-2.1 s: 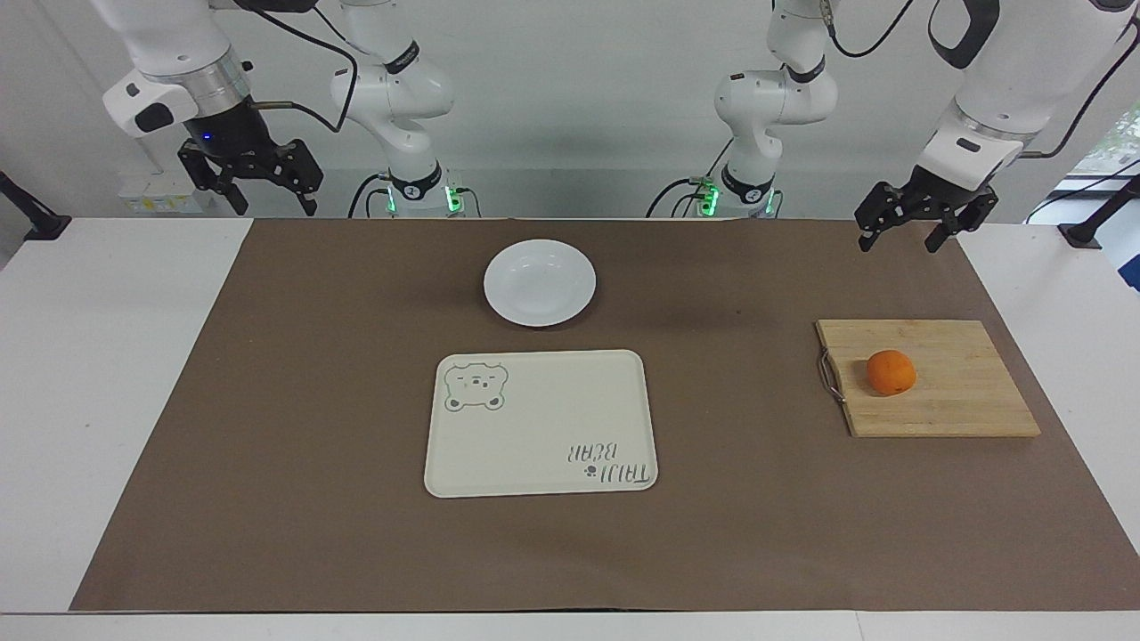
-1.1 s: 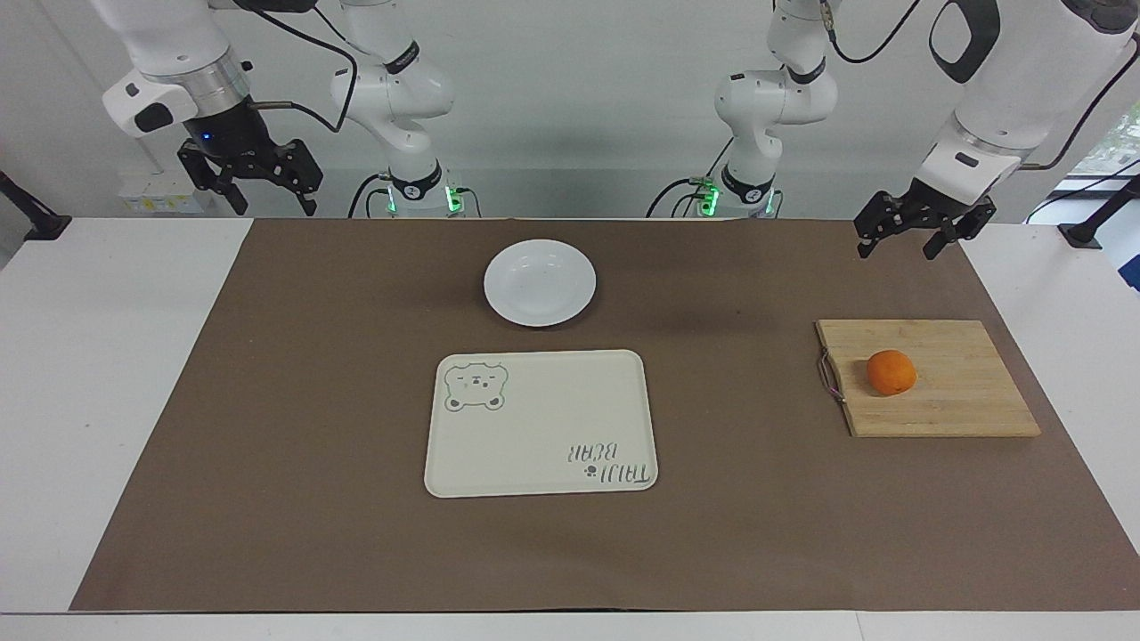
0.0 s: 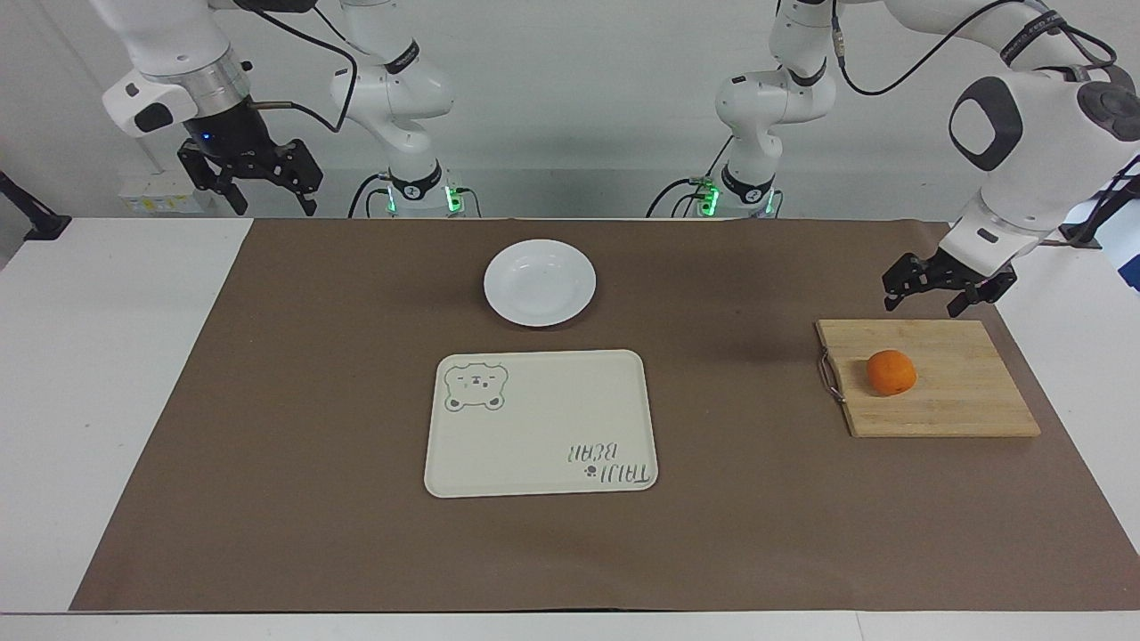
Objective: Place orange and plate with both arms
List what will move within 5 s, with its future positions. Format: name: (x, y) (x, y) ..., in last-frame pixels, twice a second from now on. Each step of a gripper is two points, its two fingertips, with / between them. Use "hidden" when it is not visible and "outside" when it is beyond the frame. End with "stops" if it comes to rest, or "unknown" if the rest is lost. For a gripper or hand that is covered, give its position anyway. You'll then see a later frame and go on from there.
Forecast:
orange: (891, 372) (891, 372) (891, 372) (896, 372) (898, 371) (903, 359) (912, 303) (864, 283) (800, 282) (692, 281) (582, 278)
robot's left gripper: (896, 314)/(953, 319) (893, 354)/(946, 357) (888, 376)/(939, 378) (876, 383)/(922, 385) (878, 380)/(914, 381) (893, 355)/(933, 358) (881, 310)/(923, 310) (808, 293)/(851, 291) (716, 297)/(757, 295) (607, 296)/(643, 292) (550, 294)/(583, 290)
robot's right gripper: (245, 209)/(310, 211) (245, 209)/(310, 211) (245, 210)/(310, 211) (245, 210)/(310, 211) (245, 210)/(310, 211) (245, 210)/(310, 211) (245, 209)/(310, 211) (246, 209)/(310, 210) (252, 212)/(316, 211) (294, 237)/(351, 228) (342, 276)/(390, 264)

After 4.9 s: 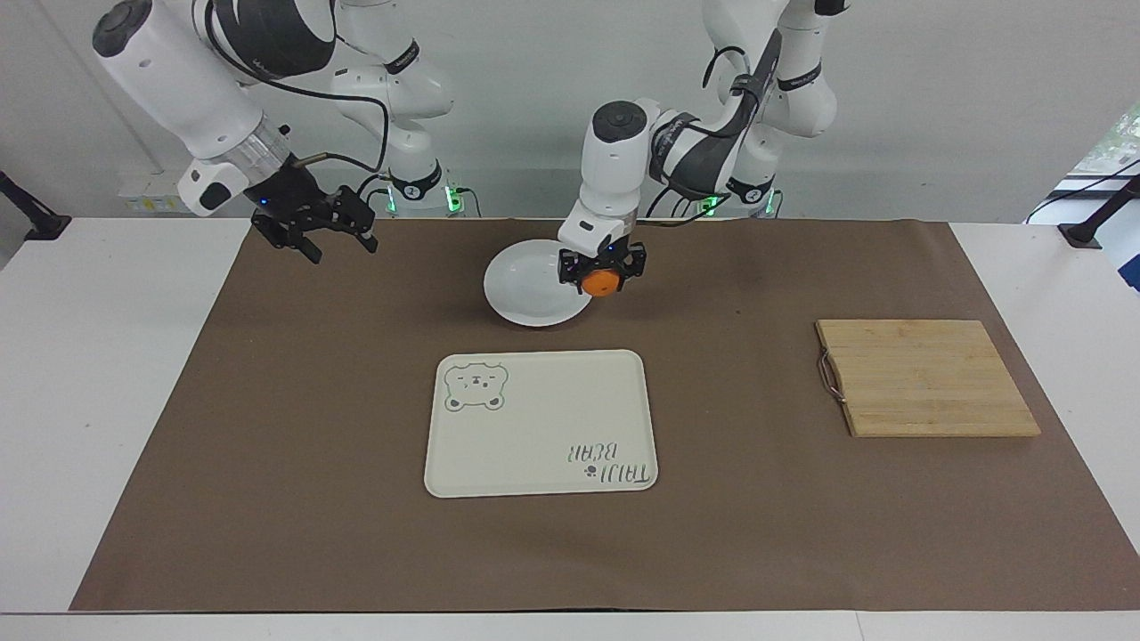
orange: (600, 278) (545, 280) stops
robot's left gripper: (565, 294)/(600, 290) (524, 297)/(557, 293) (539, 292)/(584, 285) (632, 303)/(683, 297) (763, 309)/(822, 308) (863, 299)/(922, 297) (878, 250)/(938, 249) stops
robot's right gripper: (329, 266)/(379, 256) (344, 300)/(385, 287) (346, 304)/(387, 291) (386, 311)/(417, 298) (411, 322)/(437, 310) (430, 313)/(453, 296) (449, 295)/(468, 274) (479, 290)/(499, 268) (478, 289)/(498, 267) (492, 289)/(511, 268) (502, 285)/(513, 273)

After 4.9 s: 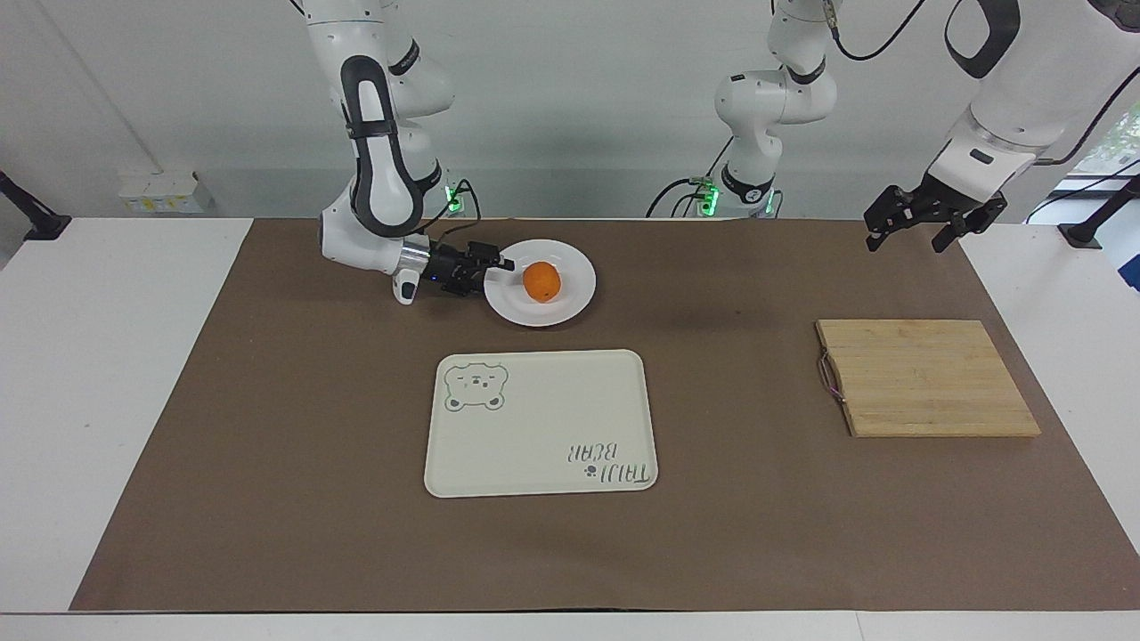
orange: (541, 281) (570, 281) (568, 271) (542, 309) (528, 355) (549, 397) (552, 407) (554, 407) (557, 412) stops
white plate: (540, 281) (547, 280) (549, 280) (544, 325) (545, 377) (559, 420) (556, 413) (554, 405) stops
robot's right gripper: (498, 287)/(514, 270) (508, 281)/(509, 280) (505, 283)/(506, 282) (495, 322)/(496, 321) (496, 370)/(496, 369) (511, 409)/(512, 408) (505, 412)/(506, 412) (509, 398)/(510, 398) (504, 397)/(505, 396) (492, 401)/(505, 393) (447, 408)/(479, 392)

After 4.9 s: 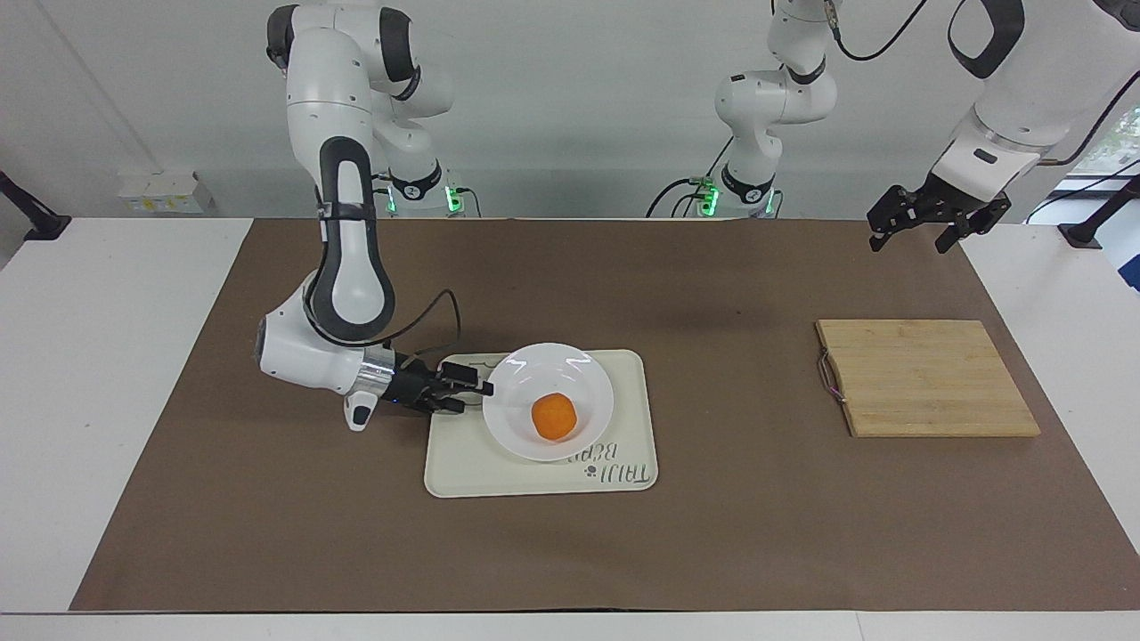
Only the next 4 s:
robot's right gripper: (453, 409)/(484, 393) (389, 409)/(433, 395) (326, 371)/(381, 360) (297, 309)/(352, 312) (256, 262)/(312, 266) (241, 227)/(302, 232) (245, 216)/(308, 219) stops

